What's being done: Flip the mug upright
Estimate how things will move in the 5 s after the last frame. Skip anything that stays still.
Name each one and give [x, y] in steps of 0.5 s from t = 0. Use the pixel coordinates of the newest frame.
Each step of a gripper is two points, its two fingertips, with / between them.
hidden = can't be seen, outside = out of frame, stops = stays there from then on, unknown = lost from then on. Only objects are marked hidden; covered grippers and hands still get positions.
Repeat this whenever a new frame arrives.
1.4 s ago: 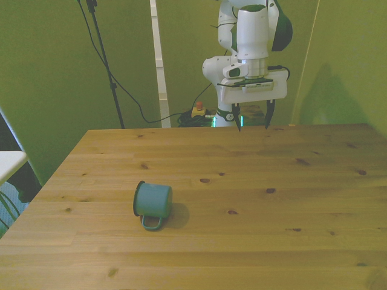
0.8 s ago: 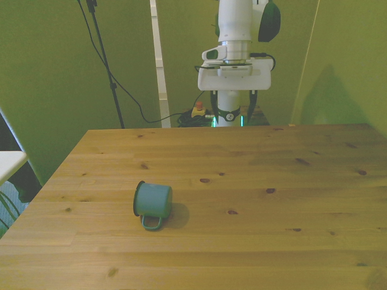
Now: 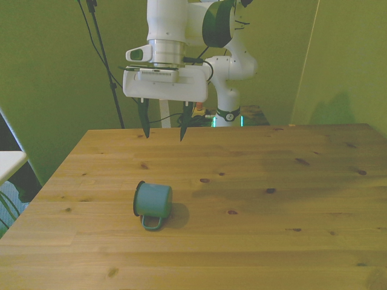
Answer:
teal enamel mug: [153, 202] [153, 202] [153, 202] [153, 202] [153, 202] [153, 203] [154, 204] [159, 204] [164, 205] [163, 202] [156, 199]
gripper: [151, 134]/[182, 137] [134, 144]/[166, 145] [118, 164]/[147, 159] [124, 179]/[152, 170] [132, 186]/[157, 171] [144, 193]/[165, 174] [158, 202]/[179, 181] [169, 206]/[189, 184] [172, 204]/[188, 187] [176, 199]/[184, 191] [180, 195]/[180, 195]

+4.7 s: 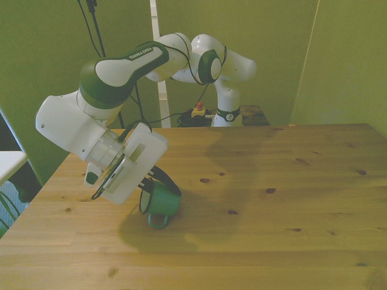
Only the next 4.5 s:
teal enamel mug: [160, 201] [154, 198] [152, 182] [159, 169] [180, 159] [183, 156] [188, 175] [185, 185] [186, 188] [187, 188]
gripper: [178, 197]/[182, 193] [176, 191]/[176, 191] [166, 173]/[166, 173] [182, 168]/[182, 168] [199, 156]/[200, 156] [206, 158]/[206, 158] [205, 177]/[205, 177] [203, 187]/[203, 187] [203, 190]/[203, 190] [200, 188]/[206, 187]

